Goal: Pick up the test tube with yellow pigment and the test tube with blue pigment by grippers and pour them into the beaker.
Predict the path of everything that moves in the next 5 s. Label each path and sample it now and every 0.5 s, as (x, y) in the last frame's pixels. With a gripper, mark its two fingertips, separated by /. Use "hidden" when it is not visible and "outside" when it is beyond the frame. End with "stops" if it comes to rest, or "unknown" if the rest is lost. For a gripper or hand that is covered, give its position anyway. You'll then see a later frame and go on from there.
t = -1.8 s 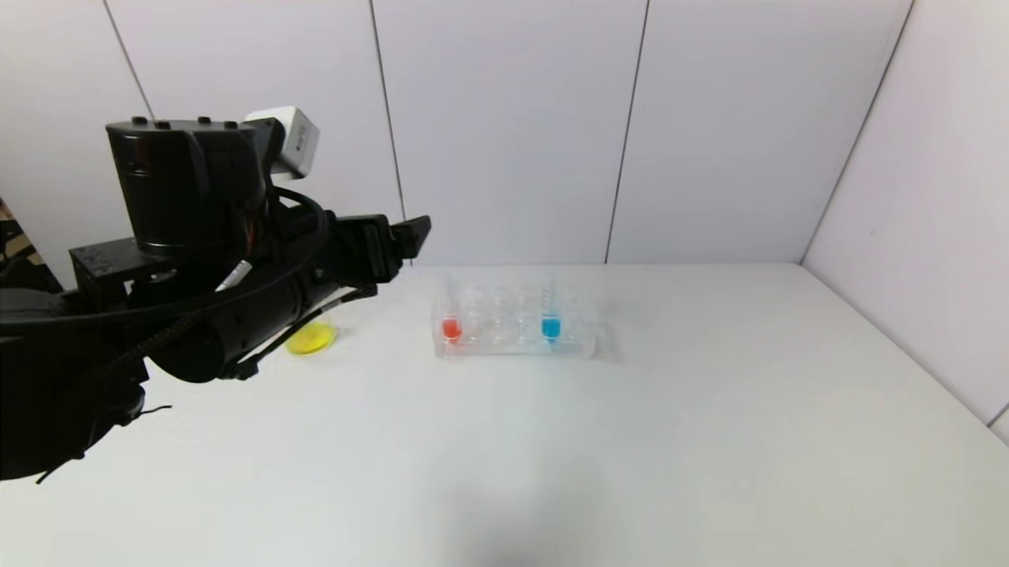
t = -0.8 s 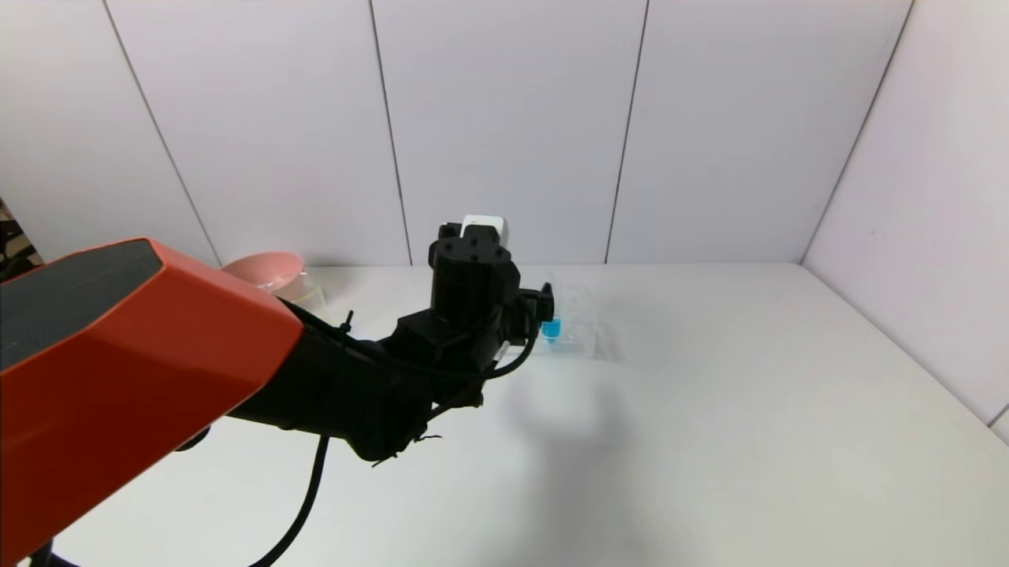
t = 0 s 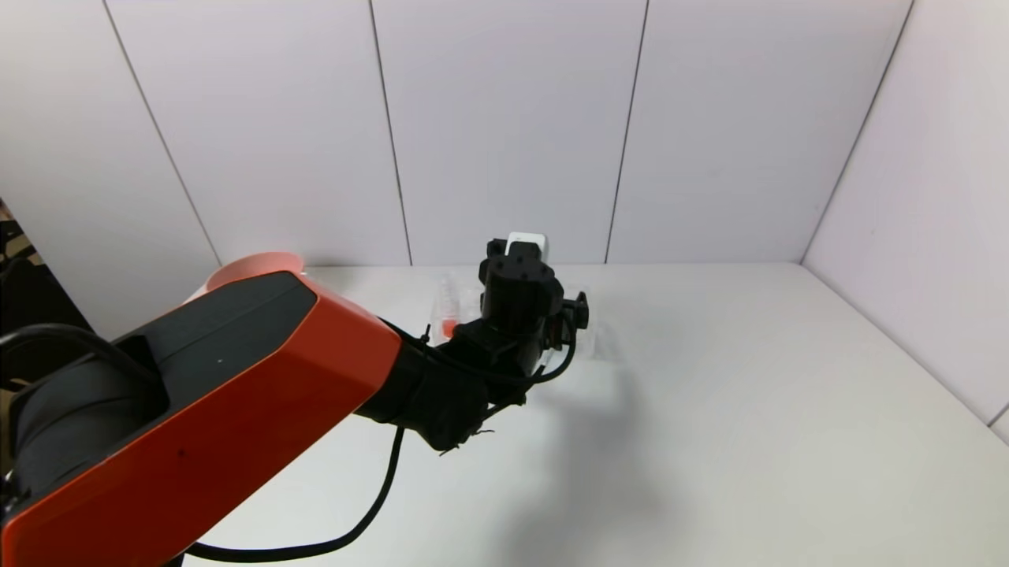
test tube with blue pigment: hidden hidden hidden hidden hidden hidden hidden hidden (467, 222) (344, 191) (212, 190)
robot's left gripper: (510, 281)/(581, 288) (517, 282)/(583, 287) (515, 284)/(578, 289) (536, 281)/(559, 282) (539, 275)/(554, 276) (539, 256)/(555, 258) (541, 244)/(557, 245) (539, 228)/(555, 230) (483, 196)/(501, 197) (337, 160)/(355, 160) (194, 158)/(213, 157)

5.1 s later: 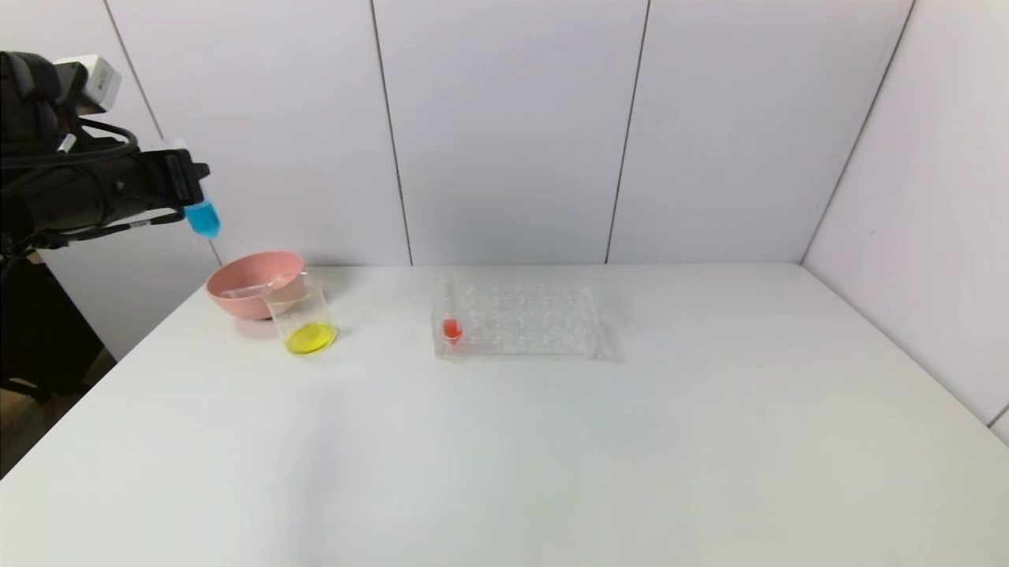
test tube with blue pigment: (194, 191) (156, 194) (156, 198) (174, 198) (180, 212) (181, 231) (185, 246) (199, 246) (213, 246) (224, 246) (228, 246)
robot's left gripper: (180, 161)/(199, 159) (130, 166)/(149, 164) (133, 175)/(153, 173) (162, 166)/(179, 166) (163, 181)/(177, 187) (179, 220)/(187, 231) (200, 224)/(205, 237) (221, 221)/(223, 236) (230, 228)/(231, 242) stops

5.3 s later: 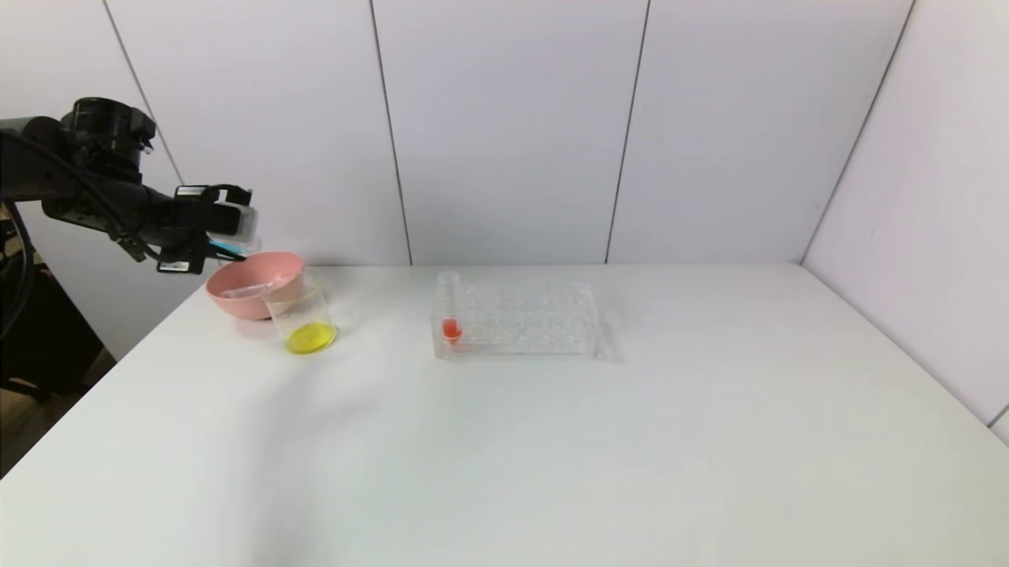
test tube with blue pigment: (230, 246) (234, 246) (238, 247) (236, 253) (233, 260) (231, 265) (232, 268) (234, 270) (238, 272) (244, 273) (249, 274)
robot's left gripper: (238, 231)/(236, 246) (240, 234)/(237, 249) (245, 234)/(241, 249) (240, 240)/(237, 254) (236, 248)/(232, 262) (233, 256)/(229, 271) (231, 258)/(226, 273) (227, 262)/(222, 277) (231, 264)/(228, 279) stops

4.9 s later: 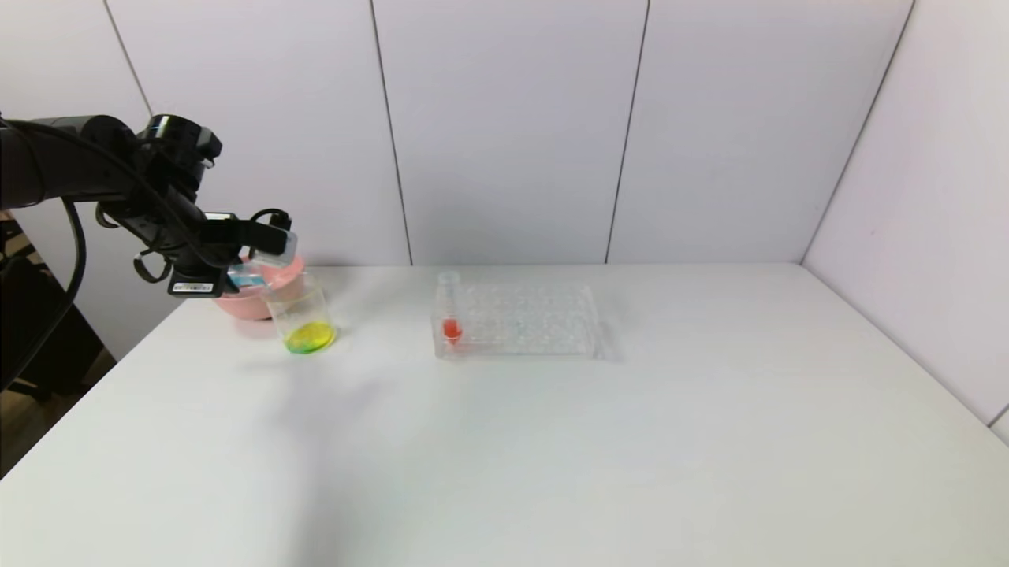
test tube with blue pigment: (249, 274) (252, 273) (254, 272) (257, 270) (258, 269) (259, 268) (258, 265) (255, 252) (229, 225) (226, 203) (228, 225)
robot's left gripper: (235, 263)/(233, 277) (238, 260)/(235, 274) (239, 257)/(236, 272) (237, 256)/(235, 270) (240, 251)/(238, 266) (239, 250)/(236, 265) (238, 249)/(235, 264) (242, 238)/(244, 253) (228, 191)/(244, 197) (212, 176)/(229, 175) (210, 205)/(227, 204)

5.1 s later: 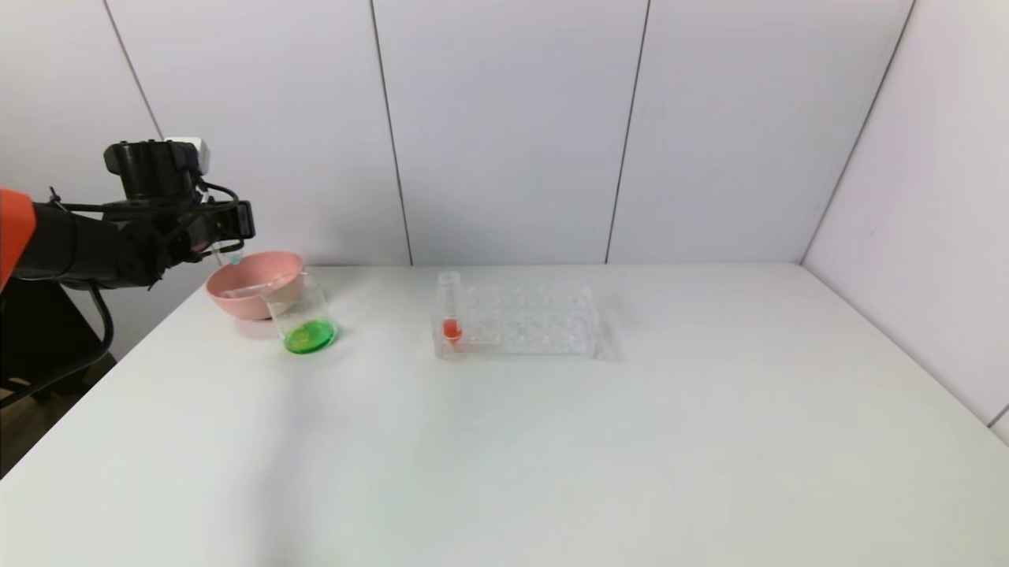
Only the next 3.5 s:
test tube with blue pigment: (229, 232) (241, 247) (253, 262) (263, 274) stops
robot's left gripper: (213, 206)/(229, 205) (216, 212)/(239, 211) (200, 214)/(262, 210) (159, 184)/(237, 178) outside/(55, 108) outside outside outside

